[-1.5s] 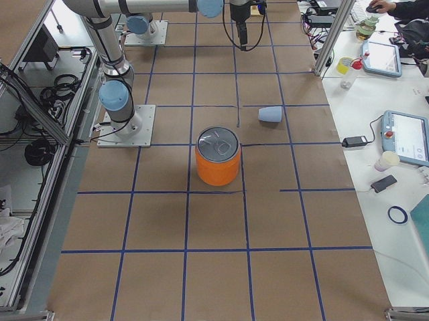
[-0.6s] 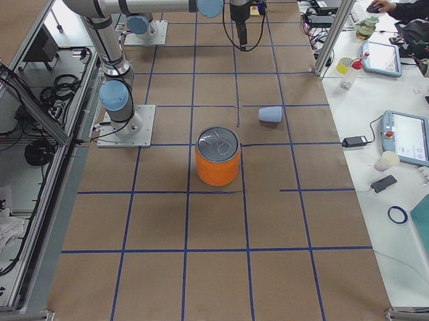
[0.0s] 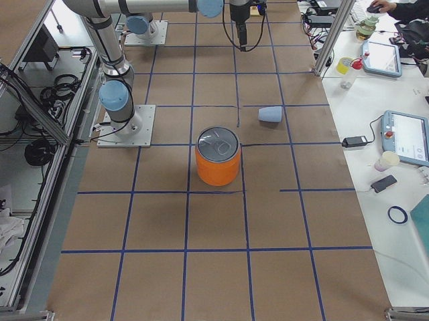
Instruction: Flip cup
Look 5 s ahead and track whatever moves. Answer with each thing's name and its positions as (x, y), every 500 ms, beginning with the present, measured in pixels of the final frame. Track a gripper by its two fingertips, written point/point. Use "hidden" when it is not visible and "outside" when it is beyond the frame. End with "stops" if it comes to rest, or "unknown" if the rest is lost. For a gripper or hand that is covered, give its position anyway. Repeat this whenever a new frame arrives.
light blue cup: (270, 114) (270, 114) (270, 114) (270, 114) (270, 114) (270, 114) (270, 114) (270, 114) (269, 114) (269, 107) (268, 99)
robot's right gripper: (240, 39)/(243, 51) (240, 39)/(243, 51) (240, 39)/(243, 51) (241, 39)/(243, 51) (246, 38)/(249, 51) (263, 49)/(266, 63) (275, 80)/(279, 94) (274, 104)/(276, 118) (271, 108)/(273, 122) (269, 110)/(272, 123) (269, 105)/(272, 117)

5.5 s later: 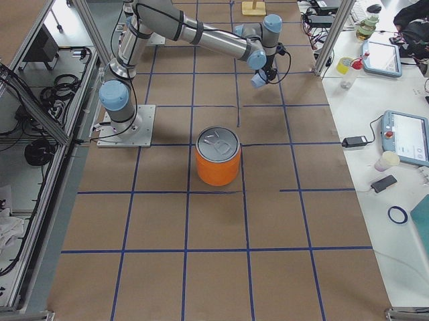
light blue cup: (260, 79) (255, 72) (250, 65) (246, 60) stops
robot's left gripper: outside outside outside outside outside outside outside (238, 14)/(245, 11) (244, 25)/(250, 20) (248, 34)/(252, 27) (249, 40)/(252, 33)
robot's right gripper: (257, 76)/(267, 84) (245, 60)/(258, 61) (243, 59)/(255, 56) (239, 62)/(252, 60) (237, 55)/(253, 54) (234, 46)/(250, 49) (239, 39)/(251, 47) (241, 32)/(247, 44) (244, 31)/(247, 45) (241, 32)/(243, 46) (238, 37)/(238, 50)

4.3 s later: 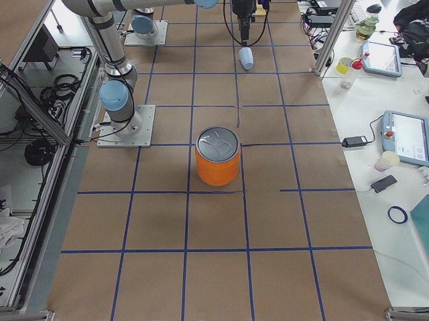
robot's left gripper: (247, 30)/(252, 24) (249, 37)/(252, 30) (248, 44)/(251, 37) (245, 49)/(249, 40) (243, 51)/(247, 42) (243, 52)/(248, 43) (247, 50)/(251, 41) (246, 52)/(250, 44) (246, 53)/(250, 46) (247, 52)/(249, 49) (249, 50)/(250, 49)
robot's right gripper: (242, 31)/(244, 46) (239, 34)/(240, 48) (236, 38)/(237, 52) stops

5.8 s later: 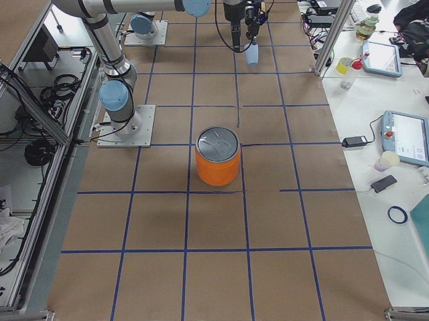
light blue cup: (252, 54) (253, 45) (254, 31) (253, 21) stops
robot's left gripper: (253, 46)/(253, 46) (255, 38)/(255, 38) (254, 24)/(255, 24) (253, 16)/(253, 16) (251, 17)/(251, 17) (251, 17)/(251, 18) (250, 17)/(250, 18) (251, 11)/(250, 17) (247, 3)/(247, 10) outside outside

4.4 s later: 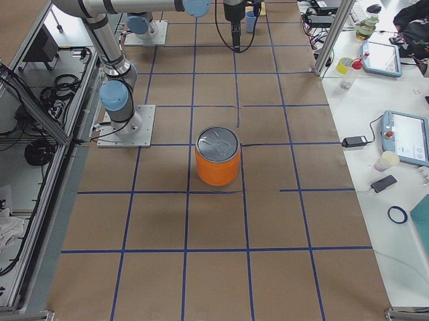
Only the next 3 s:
robot's left gripper: outside/(237, 2) outside stops

